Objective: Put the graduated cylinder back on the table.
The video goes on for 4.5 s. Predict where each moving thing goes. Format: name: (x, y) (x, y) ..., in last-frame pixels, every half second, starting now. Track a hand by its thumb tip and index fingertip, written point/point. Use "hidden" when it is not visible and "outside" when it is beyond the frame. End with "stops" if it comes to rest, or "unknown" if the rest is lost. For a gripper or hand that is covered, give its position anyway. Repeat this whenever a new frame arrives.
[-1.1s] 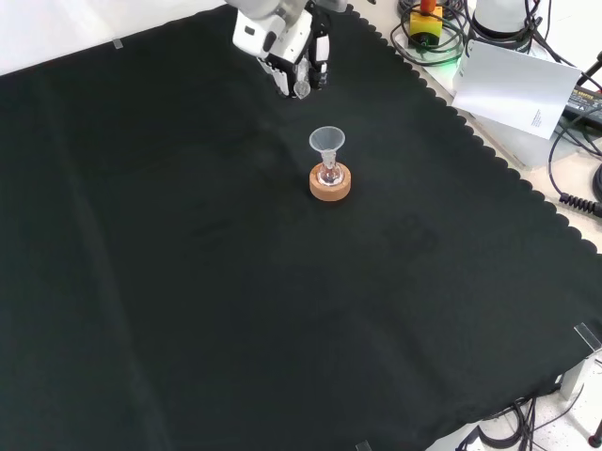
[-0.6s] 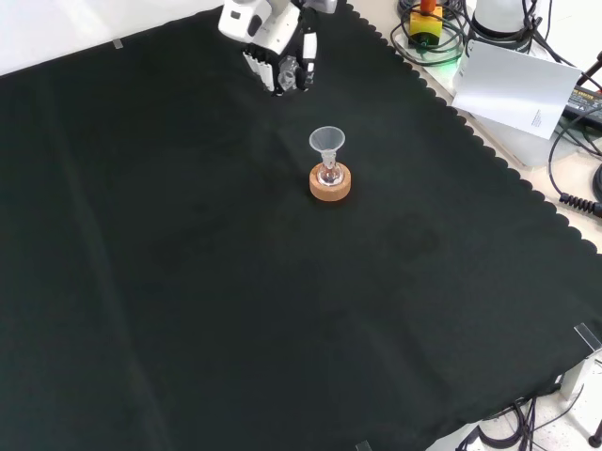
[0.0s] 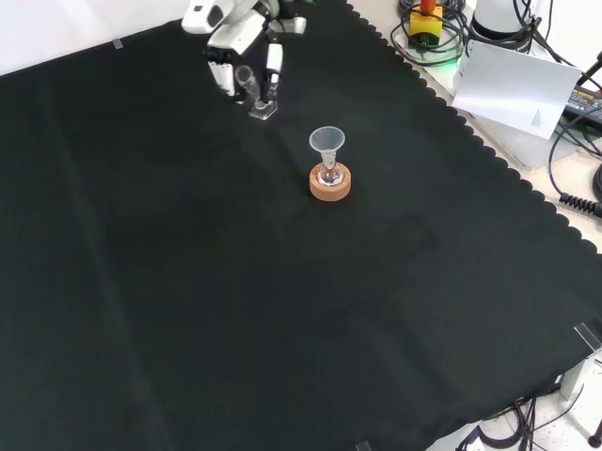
clear graduated cylinder: (254, 92) (222, 111) (204, 126) (192, 135) (187, 143) (187, 146) (188, 148) (186, 151) (182, 154) (182, 155)
five-fingered robot hand: (265, 100)/(240, 100) (232, 117)/(209, 122) (213, 135)/(193, 139) (200, 146)/(181, 149) (195, 154)/(177, 157) (196, 160)/(179, 165) (198, 163)/(179, 169) (199, 160)/(173, 166) (201, 149)/(157, 155) (198, 130)/(141, 130)

